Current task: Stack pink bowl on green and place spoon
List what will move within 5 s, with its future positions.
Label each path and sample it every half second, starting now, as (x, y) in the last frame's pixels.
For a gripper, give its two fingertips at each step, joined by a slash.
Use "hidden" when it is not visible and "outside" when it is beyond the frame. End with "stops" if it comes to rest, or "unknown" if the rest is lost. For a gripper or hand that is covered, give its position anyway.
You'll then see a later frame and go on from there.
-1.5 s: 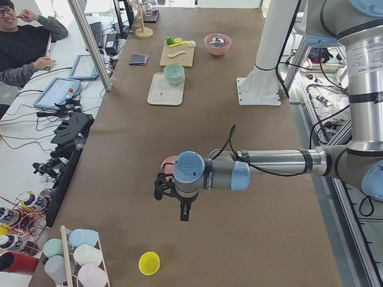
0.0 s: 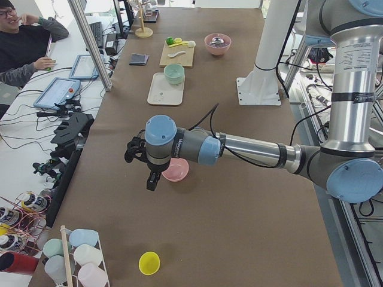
small pink bowl: (175, 169) (175, 169) (175, 169) (175, 169) (175, 169) (175, 169) (175, 162) (171, 136) (167, 104) (169, 90) (170, 79)
robot's left gripper: (153, 186)/(161, 166) (151, 174)/(161, 156) (152, 171)/(159, 154) (153, 181)/(160, 165) (167, 189)/(174, 174) (172, 185)/(175, 179) (172, 177)/(172, 176) (171, 149)/(171, 148) (168, 106)/(168, 105) (173, 82)/(173, 81) (174, 75)/(174, 75)
robot's right gripper: (192, 3)/outside (189, 8)/(186, 3) (185, 18)/(182, 13) (183, 25)/(182, 20) stops

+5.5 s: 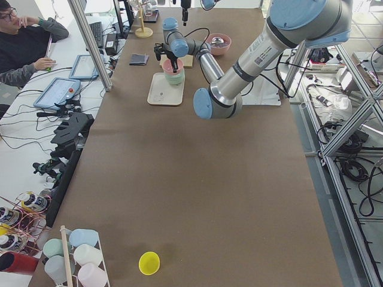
robot's left gripper: (175, 73)/(175, 73) (176, 75)/(176, 75) (177, 77)/(177, 77) (177, 77)/(177, 77) (175, 79)/(175, 74) (163, 100)/(166, 88) (141, 148)/(152, 134) (140, 180)/(154, 163) (141, 183)/(155, 165) stops
robot's right gripper: (183, 25)/(182, 20) (183, 25)/(182, 20) (183, 25)/(182, 20) (183, 25)/(181, 20) (181, 25)/(180, 20) (181, 31)/(178, 26) (186, 43)/(181, 37) (185, 52)/(180, 46) (181, 53)/(178, 49) stops

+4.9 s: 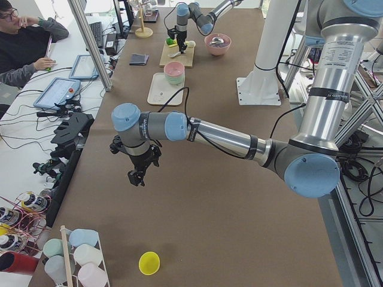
white spoon: (176, 54) (174, 53) (172, 51) (168, 47) (170, 58) (173, 63) (175, 66) (178, 69) stops
robot's left gripper: (143, 184)/(156, 167) (143, 184)/(156, 167) (143, 184)/(156, 167) (144, 186)/(157, 168) (148, 191)/(160, 172) (150, 193)/(161, 174) (150, 193)/(161, 174) (157, 202)/(166, 182) (164, 205)/(169, 184) (168, 207)/(173, 185) (164, 195)/(170, 174)
robot's right gripper: (180, 53)/(178, 51) (180, 53)/(179, 51) (176, 50)/(175, 49) (175, 47)/(174, 46) (178, 59)/(177, 57) (179, 67)/(179, 65) (181, 69)/(180, 64) (174, 63)/(174, 54) (167, 44)/(167, 36) (167, 22)/(167, 15) (179, 7)/(179, 1)

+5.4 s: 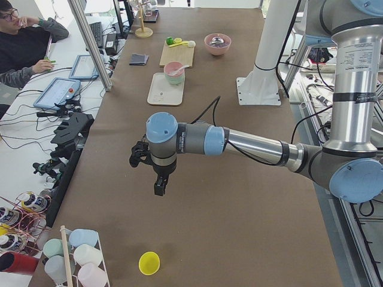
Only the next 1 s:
robot's left gripper: (163, 194)/(170, 173) (170, 202)/(176, 180) (176, 208)/(180, 186)

